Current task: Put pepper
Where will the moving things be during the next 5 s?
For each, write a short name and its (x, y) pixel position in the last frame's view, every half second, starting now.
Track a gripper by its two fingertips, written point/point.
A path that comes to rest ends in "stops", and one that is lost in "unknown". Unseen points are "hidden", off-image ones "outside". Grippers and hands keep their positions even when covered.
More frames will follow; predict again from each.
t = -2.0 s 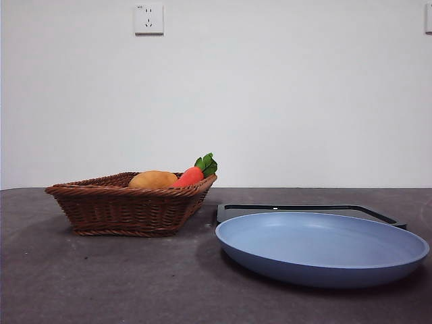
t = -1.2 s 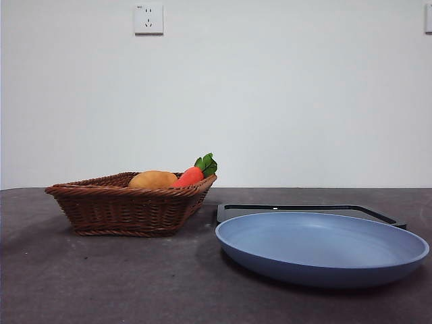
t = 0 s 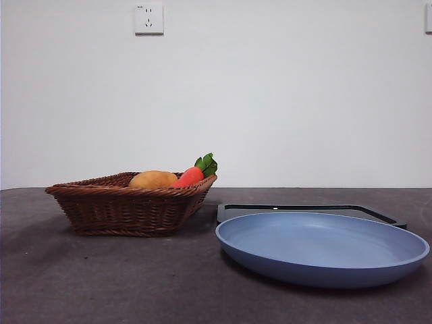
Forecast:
blue plate: (322, 249) (322, 249) (319, 249) (326, 206) (343, 117) (350, 94) (350, 92) (350, 92) (350, 92) (349, 95) (306, 134)
green pepper: hidden hidden hidden hidden hidden hidden hidden hidden hidden (140, 146) (219, 127)
left gripper: outside outside outside (22, 55)/(59, 25) (89, 109)/(127, 94) (112, 189)/(151, 184) (112, 209)/(150, 205) (117, 211)/(140, 208) (122, 210)/(137, 207) (126, 152)/(145, 150) (203, 131)/(224, 131)
right gripper: outside (379, 167)/(415, 185) (379, 223)/(394, 231) (386, 190)/(393, 195) (409, 98)/(416, 105) (420, 74)/(426, 82) (421, 73)/(427, 80) (421, 73)/(427, 80) (421, 73)/(427, 80) (419, 75)/(425, 83) (375, 126)/(381, 131)

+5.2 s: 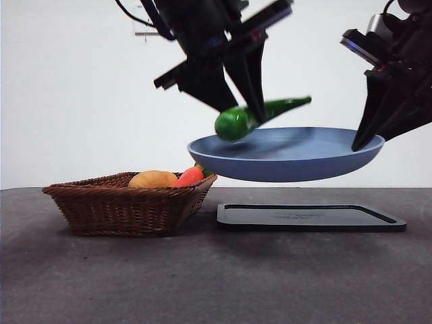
blue plate: (286, 153) (280, 151) (282, 144) (294, 159) (300, 191) (300, 205) stops
green pepper: (256, 117) (255, 142) (259, 135) (279, 152) (288, 185) (289, 200) stops
left gripper: (240, 124)/(261, 124) (228, 144)/(257, 149) (225, 78)/(258, 67) outside outside outside outside outside outside outside outside
right gripper: (354, 150)/(359, 154) (349, 146)/(355, 151) (350, 141)/(356, 147) (354, 156)/(359, 162) (354, 188)/(359, 194) (353, 204)/(366, 210) (367, 111)/(385, 120) outside outside outside outside

